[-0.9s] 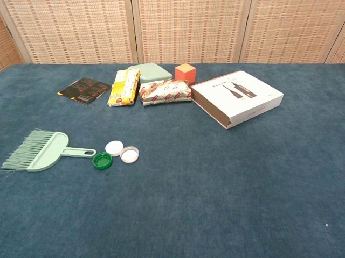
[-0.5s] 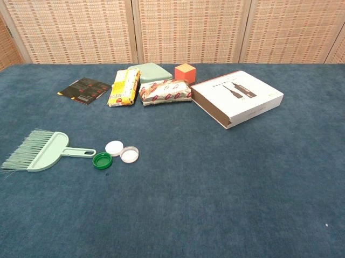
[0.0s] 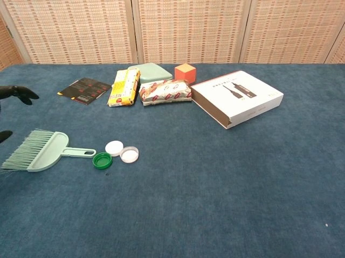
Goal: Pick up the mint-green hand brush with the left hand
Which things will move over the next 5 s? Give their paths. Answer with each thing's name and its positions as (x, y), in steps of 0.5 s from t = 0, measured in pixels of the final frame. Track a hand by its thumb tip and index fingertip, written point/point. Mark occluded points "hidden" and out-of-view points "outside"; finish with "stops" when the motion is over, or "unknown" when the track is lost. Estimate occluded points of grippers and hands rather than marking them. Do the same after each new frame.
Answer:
mint-green hand brush: (43, 152) (43, 152) (43, 152) (44, 152) (46, 146) (72, 127) (96, 135) (129, 142) (121, 115) (68, 128) (47, 144)
green bottle cap: (102, 161) (102, 161) (102, 161) (102, 161) (102, 161) (102, 161) (107, 162) (128, 166) (132, 167) stops
white bottle cap: (114, 148) (114, 148) (114, 148) (114, 148) (114, 148) (114, 148) (117, 149) (128, 149) stops
translucent bottle cap: (129, 154) (129, 154) (129, 154) (129, 154) (129, 154) (129, 154) (132, 155) (145, 157) stops
left robot hand: (11, 132)/(38, 98) (56, 144)/(75, 122) (72, 155)/(87, 137) (73, 157)/(84, 146) (74, 148)/(80, 136) (89, 115)/(90, 105) (108, 116)/(109, 107) (142, 121)/(144, 112) (132, 99)/(135, 89) (87, 126)/(93, 113) (64, 143)/(84, 112)

